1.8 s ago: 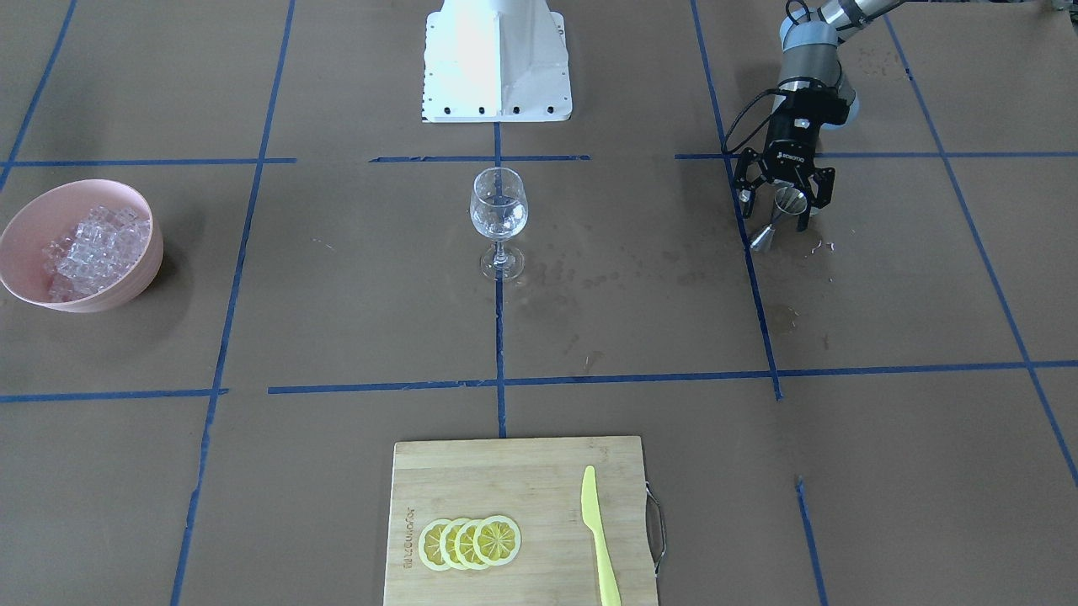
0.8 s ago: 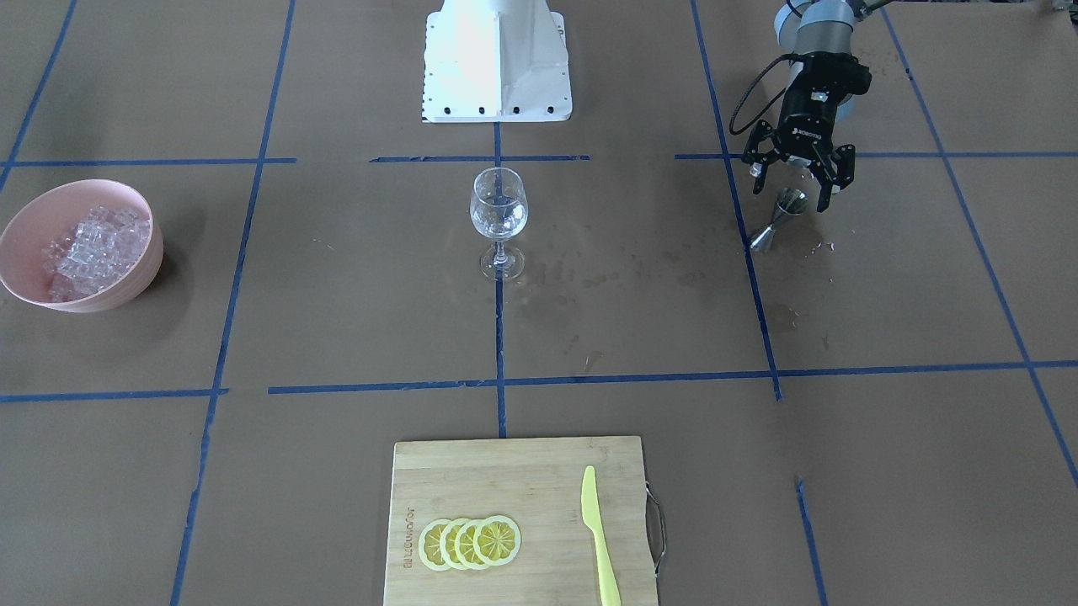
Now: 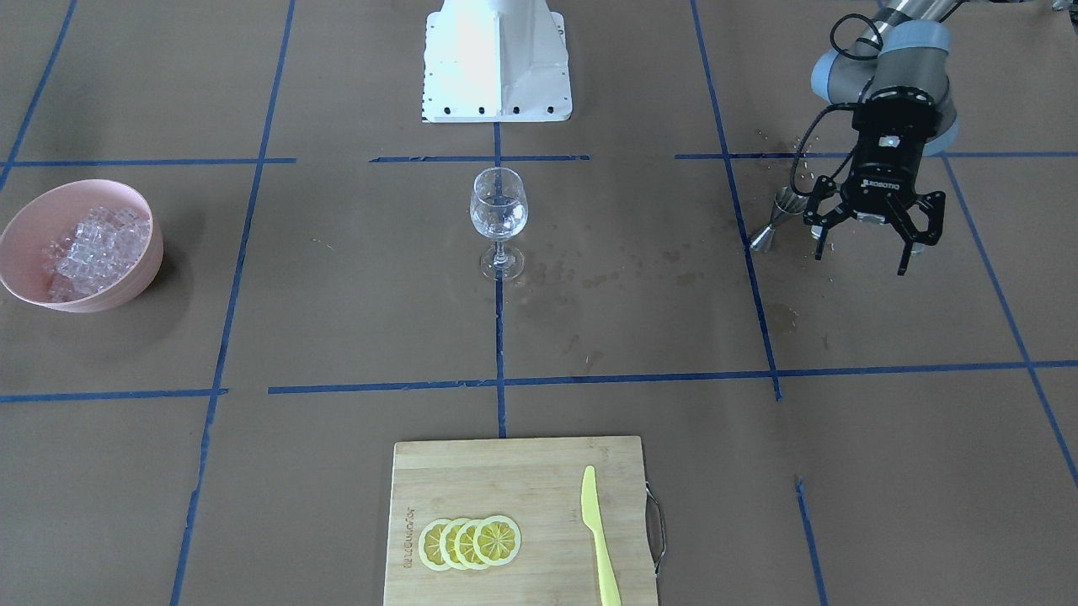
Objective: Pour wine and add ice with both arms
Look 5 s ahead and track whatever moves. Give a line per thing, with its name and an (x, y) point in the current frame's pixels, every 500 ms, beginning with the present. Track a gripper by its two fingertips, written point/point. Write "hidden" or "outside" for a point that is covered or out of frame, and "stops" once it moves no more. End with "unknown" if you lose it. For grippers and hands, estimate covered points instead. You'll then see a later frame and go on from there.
clear ice cube: (83, 251) (83, 251) (83, 251) (83, 251) (83, 251) (83, 251) (83, 251) (83, 251) (83, 251) (83, 251) (119, 243)
robot's left gripper: (895, 268)/(819, 255) (1022, 335)/(935, 313) outside outside outside outside stops
robot's right gripper: outside outside outside outside outside (47, 240)/outside (115, 260)/(56, 265) (109, 267)/(62, 269) (105, 263)/(63, 265) (104, 261)/(81, 262) (111, 250)/(94, 252)

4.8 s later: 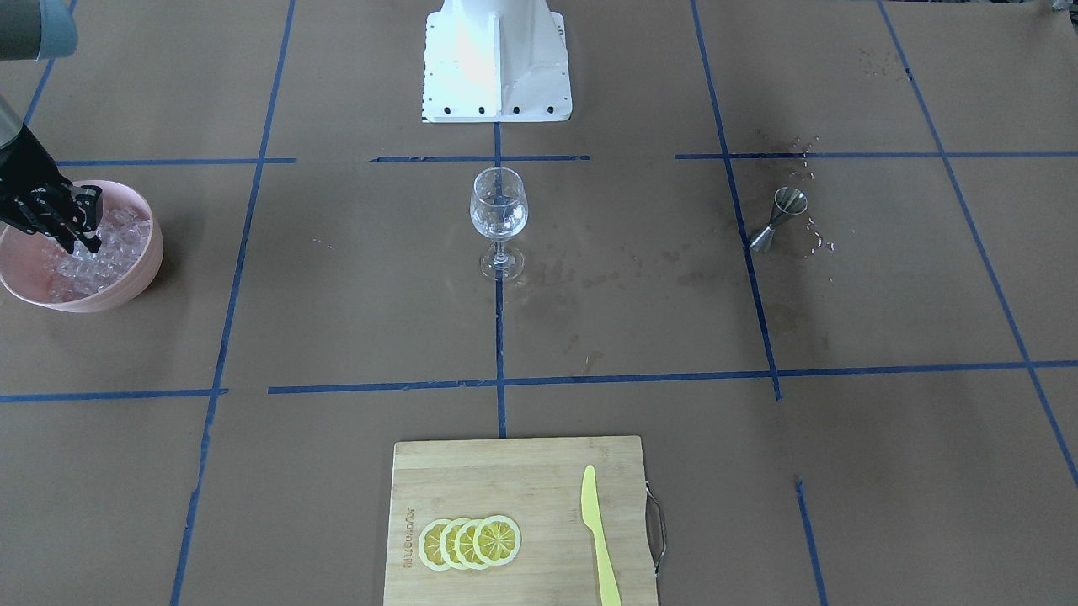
clear ice cube: (83, 251) (162, 233) (241, 216) (320, 199) (409, 185) (491, 174) (495, 196) (499, 214) stops
robot's right gripper: (105, 258)/(88, 259) (125, 240)/(107, 242) (212, 233)/(193, 237) (377, 187)/(359, 189) (480, 166)/(461, 168) (504, 178)/(485, 179) (510, 178)/(490, 179) (528, 174)/(473, 177) (409, 211)/(330, 217) (157, 258)/(61, 274) outside

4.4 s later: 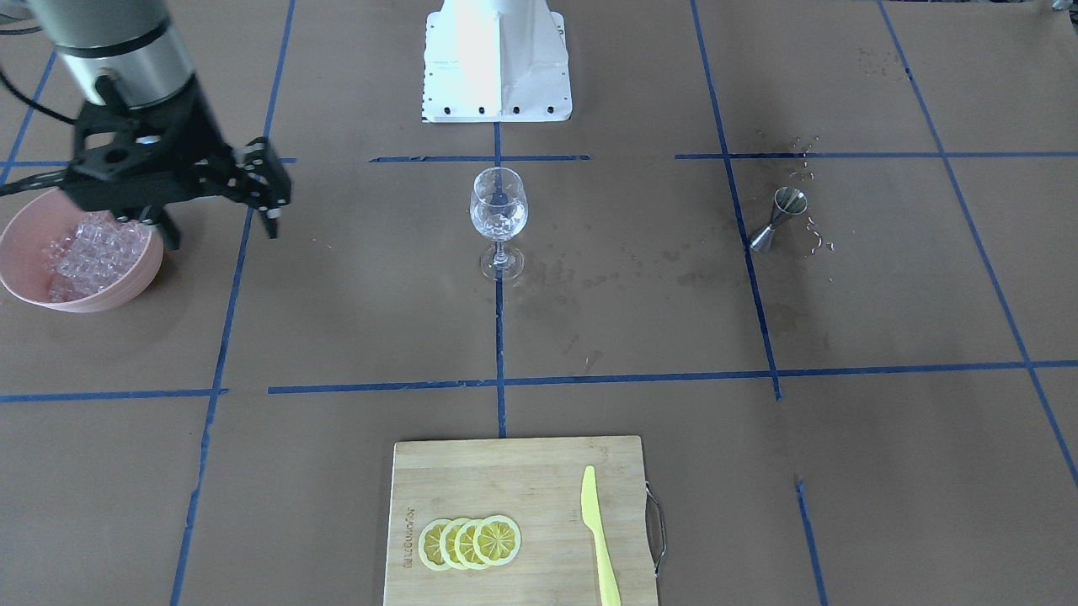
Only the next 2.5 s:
robot's right gripper: (229, 250)/(138, 263) outside outside outside outside outside

